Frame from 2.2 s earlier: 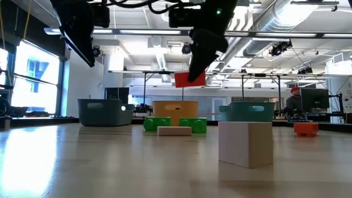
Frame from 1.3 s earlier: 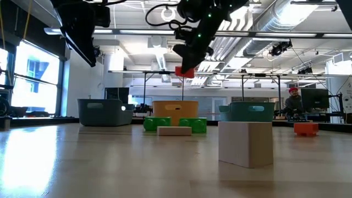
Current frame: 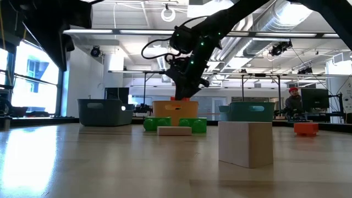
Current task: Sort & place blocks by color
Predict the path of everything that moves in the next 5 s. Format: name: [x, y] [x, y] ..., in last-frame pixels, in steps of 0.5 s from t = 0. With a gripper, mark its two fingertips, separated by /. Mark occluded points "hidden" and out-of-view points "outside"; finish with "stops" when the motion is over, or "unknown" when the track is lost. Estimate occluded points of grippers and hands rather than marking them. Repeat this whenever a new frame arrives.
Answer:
green studded block: [157, 124] [157, 124] [157, 124] [157, 124] [157, 124] [157, 124] [157, 124] [157, 124] [158, 124] [156, 119] [151, 107]
robot's left gripper: [66, 71]/[64, 66] [62, 67]/[57, 61] [64, 67]/[57, 61] [78, 71]/[70, 63] [125, 60]/[118, 56] [148, 81]/[142, 82] [157, 102]/[151, 106] [158, 116]/[152, 123] [158, 120]/[153, 126] [157, 127]/[152, 133] [155, 125]/[153, 127]
robot's right gripper: [176, 103]/[181, 103] [175, 103]/[181, 104] [179, 78]/[185, 81] [198, 62]/[204, 64] [201, 59]/[207, 60] [196, 58]/[203, 60] [194, 66]/[200, 67] [194, 66]/[200, 68] [193, 65]/[199, 67] [194, 59]/[200, 63] [203, 55]/[208, 60]

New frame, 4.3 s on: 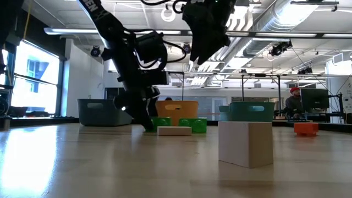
green studded block: [158, 124] [153, 112] [148, 100] [134, 90] [117, 84] hidden hidden hidden hidden hidden hidden
flat wooden block: [174, 131] [174, 131] [174, 131] [174, 131] [174, 131] [174, 131] [174, 131] [174, 131] [174, 131] [174, 131] [194, 123]
robot's left gripper: [157, 126]/[152, 133] [156, 129]/[154, 131] [149, 110]/[147, 111] [131, 81]/[131, 82] [111, 88]/[114, 89] [106, 103]/[110, 104] [104, 106]/[110, 108] [105, 103]/[111, 104] [108, 79]/[114, 77] [107, 64]/[112, 59] [107, 63]/[110, 57]
robot's right gripper: [192, 61]/[198, 64] [201, 58]/[206, 61] [205, 53]/[209, 59] [199, 50]/[201, 56] [190, 44]/[189, 50] [186, 74]/[183, 76] [183, 105]/[179, 105] [174, 118]/[173, 116] [176, 135]/[174, 132] [181, 140]/[181, 138] [194, 122]/[194, 120]

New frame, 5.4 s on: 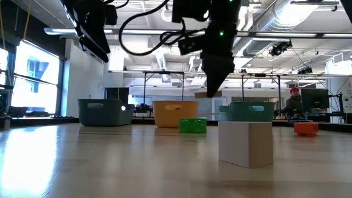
flat wooden block: [208, 94] [231, 70] [243, 84] [241, 96] [244, 102] hidden hidden hidden hidden hidden hidden
robot's left gripper: [108, 61]/[109, 53] [107, 57]/[106, 47] [102, 51]/[98, 38] [95, 46]/[87, 29] [84, 41]/[74, 22] [64, 55]/[48, 36] [31, 66]/[21, 46] outside outside outside outside
robot's right gripper: [210, 96]/[210, 93] [231, 74]/[234, 70] [242, 87]/[245, 85] [239, 97]/[243, 97] [240, 110]/[244, 109] [240, 115]/[245, 113] [241, 114]/[248, 111] [236, 100]/[243, 97] [229, 93]/[236, 91] stops

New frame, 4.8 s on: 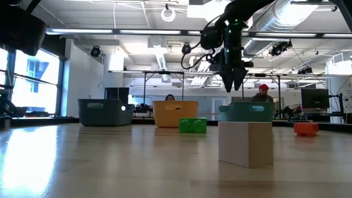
small red block: hidden hidden hidden [70, 83] [123, 72] [145, 70] [155, 63] [163, 62] [164, 85] [166, 104] [169, 107]
robot's left gripper: outside outside [14, 124]/[11, 124] [95, 81]/[96, 79] [127, 77]/[129, 77] [152, 68]/[155, 67] [156, 68]/[159, 67] [163, 57]/[165, 55] [165, 89]/[167, 89] [166, 102]/[168, 101] [167, 102]/[172, 99]
robot's right gripper: [229, 93]/[236, 91] [230, 93]/[237, 91] [230, 91]/[235, 89] [236, 84]/[238, 82] [227, 77]/[230, 76] [218, 72]/[224, 73] [204, 67]/[212, 70] [197, 65]/[206, 69] [197, 65]/[206, 69] [199, 66]/[206, 71] [202, 85]/[206, 86]

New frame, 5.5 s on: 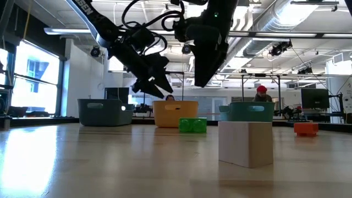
green studded block: [193, 125] [190, 125] [186, 125] [183, 125] [182, 125] [181, 125] [176, 119] [169, 103] [166, 77] [157, 58] [146, 47]
robot's left gripper: [162, 95]/[170, 91] [151, 66]/[157, 58] [132, 66]/[137, 58] [132, 67]/[137, 59] [132, 67]/[137, 59] [132, 67]/[137, 59] [129, 69]/[134, 61] [126, 71]/[131, 63] [128, 66]/[124, 58] [142, 52]/[138, 42] [143, 48]/[139, 37]
robot's right gripper: [197, 86]/[201, 87] [193, 95]/[198, 95] [195, 117]/[199, 115] [192, 126]/[196, 123] [182, 127]/[188, 124] [182, 134]/[188, 132] [185, 132]/[187, 131] [172, 110]/[175, 110] [167, 80]/[170, 82] [159, 63]/[161, 66] [146, 51]/[149, 55]

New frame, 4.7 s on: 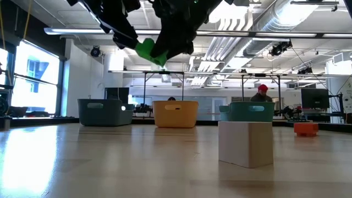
green studded block: [151, 52] [143, 43] [142, 43] [141, 45] [128, 66] [119, 81] [112, 93] hidden hidden hidden hidden
wooden cube: [246, 144] [246, 144] [246, 144] [246, 144] [246, 144] [246, 144] [246, 144] [246, 144] [246, 144] [240, 131] [231, 109]
robot's left gripper: [143, 50]/[138, 40] [144, 48]/[141, 35] [143, 47]/[139, 38] [142, 45]/[140, 41] [125, 67]/[125, 67] [115, 74]/[117, 75] [108, 92]/[111, 93] [104, 102]/[107, 103] [103, 102]/[108, 104] [102, 93]/[107, 94] [112, 61]/[117, 57]
robot's right gripper: [153, 58]/[155, 61] [142, 48]/[145, 52] [141, 46]/[144, 50] [140, 44]/[145, 51] [165, 62]/[170, 72] [185, 53]/[182, 66] [211, 43]/[192, 61] [247, 65]/[206, 84] [258, 122]/[214, 122] [256, 140]/[224, 138] [234, 137]/[222, 135]

